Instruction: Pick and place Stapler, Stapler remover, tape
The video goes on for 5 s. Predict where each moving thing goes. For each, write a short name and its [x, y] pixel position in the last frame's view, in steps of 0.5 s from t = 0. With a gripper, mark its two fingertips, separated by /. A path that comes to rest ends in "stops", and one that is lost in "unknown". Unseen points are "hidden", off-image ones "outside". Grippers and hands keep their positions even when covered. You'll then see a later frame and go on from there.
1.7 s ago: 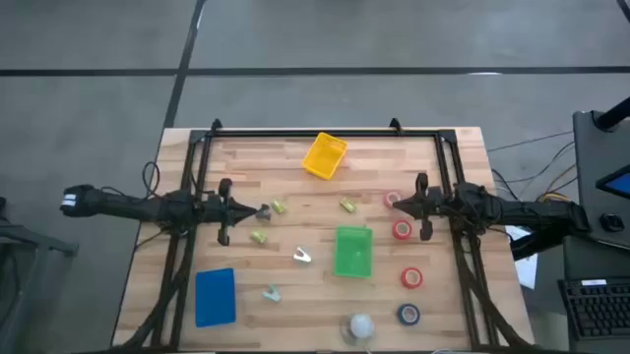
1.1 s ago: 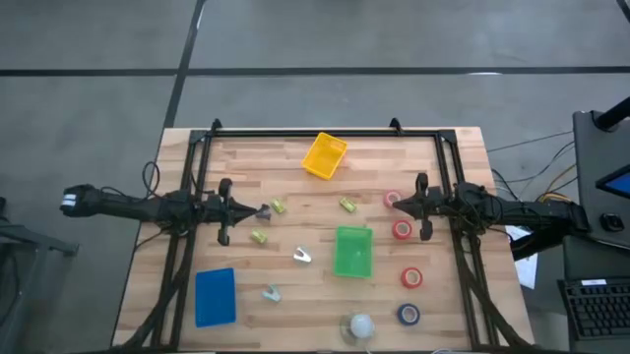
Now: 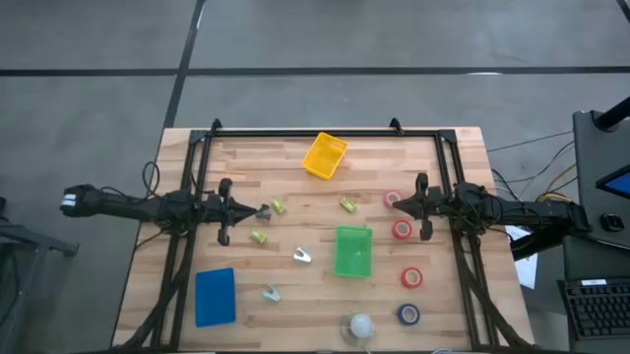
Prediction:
pink tape roll: [393, 200] [393, 200] [393, 200] [393, 200] hidden hidden hidden hidden [360, 164] [347, 156] hidden
robot's right gripper: [392, 205]/[392, 205] [398, 199]/[398, 199] [387, 199]/[387, 196] [383, 197]/[395, 188] [384, 200]/[400, 189] [386, 207]/[401, 195] [386, 204]/[397, 194] [382, 201]/[393, 191] [363, 181]/[374, 170] [339, 164]/[349, 152] [331, 152]/[341, 141]

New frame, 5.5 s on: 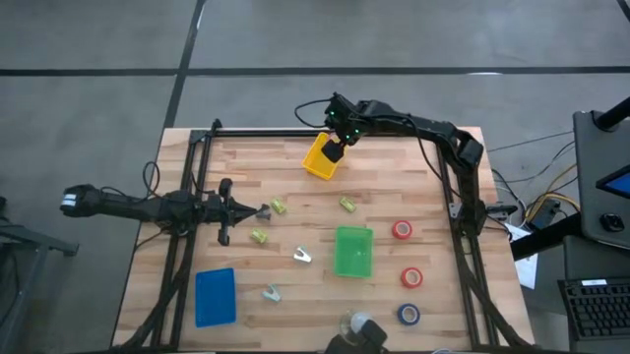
red tape roll: [402, 229] [402, 229] [402, 229] [402, 229] [402, 229] [402, 229] [397, 224] [371, 197] [345, 171] [331, 166] [317, 161]
robot's right gripper: [332, 151]/[342, 140] [331, 152]/[343, 138] [339, 162]/[351, 146] [379, 199]/[391, 180] [395, 221]/[410, 205] [401, 227]/[415, 213] [401, 227]/[408, 220] [387, 204]/[388, 203] [350, 168]/[352, 166] [334, 157]/[336, 156] [322, 157]/[323, 156]

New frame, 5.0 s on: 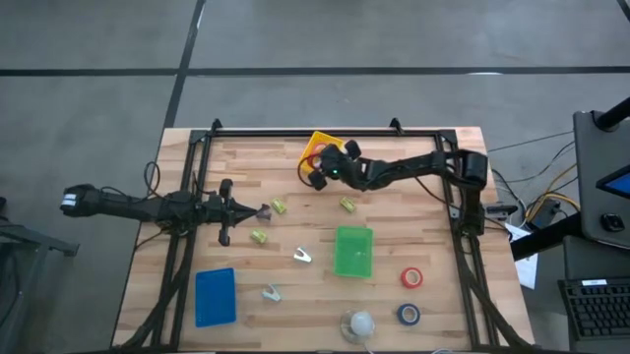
red tape roll: [411, 277] [411, 277] [411, 277] [411, 277] [411, 277] [411, 277] [411, 277] [410, 274] [405, 267] [401, 260] [390, 245]
robot's right gripper: [322, 157]/[323, 156] [325, 157]/[327, 156] [322, 162]/[327, 158] [330, 179]/[336, 171] [363, 218]/[369, 210] [393, 252]/[398, 246] [406, 273]/[412, 263] [412, 273]/[418, 263] [414, 272]/[419, 265] [409, 262]/[410, 260] [394, 237]/[396, 234]

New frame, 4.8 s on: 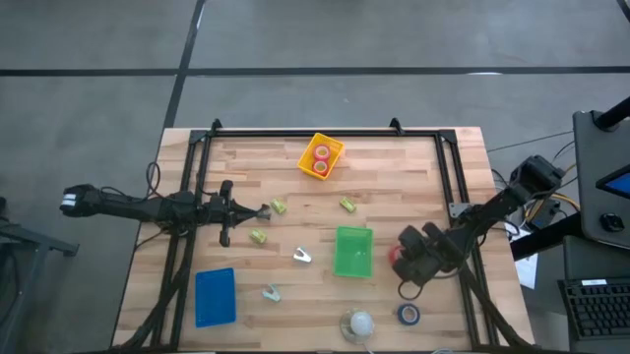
red tape roll: [399, 256] [377, 228] [355, 200] [336, 176] [325, 165] [322, 163] [321, 163] stops
robot's right gripper: [401, 250]/[403, 248] [384, 209]/[386, 207] [360, 180]/[362, 178] [336, 170]/[338, 168] [327, 159]/[330, 157] [328, 158]/[330, 156] [328, 158]/[331, 156] [324, 162]/[332, 155] [321, 173]/[330, 164] [337, 211]/[344, 200] [381, 251]/[386, 240]

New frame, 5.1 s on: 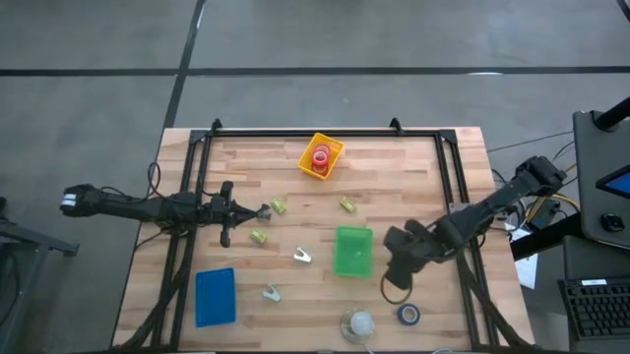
blue tape roll: [408, 315] [408, 315] [408, 315] [408, 315] hidden [401, 273] [383, 217] [375, 178] [356, 159] [341, 147] [327, 155]
robot's right gripper: [388, 263]/[392, 252] [407, 298]/[410, 287] [408, 311]/[412, 300] [411, 310]/[413, 301] [407, 300]/[407, 298] [401, 267]/[401, 265] [385, 209]/[387, 207] [382, 168]/[384, 167] [350, 151]/[352, 150] [343, 144]/[345, 143] [326, 157]/[328, 156]

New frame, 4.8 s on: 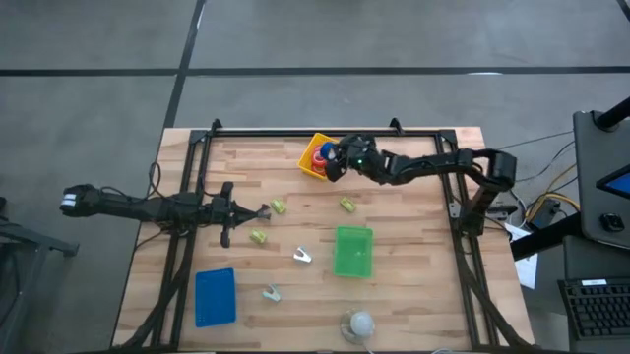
blue tape roll: [330, 151] [323, 160] [324, 160] [324, 160] [323, 162] stops
robot's right gripper: [332, 150]/[334, 148] [328, 156]/[330, 154] [327, 155]/[331, 153] [325, 157]/[334, 150] [320, 165]/[330, 156] [325, 161]/[336, 153] [334, 179]/[342, 170] [340, 200]/[346, 191] [344, 206]/[351, 197] [348, 211]/[354, 203] [348, 208]/[352, 203]

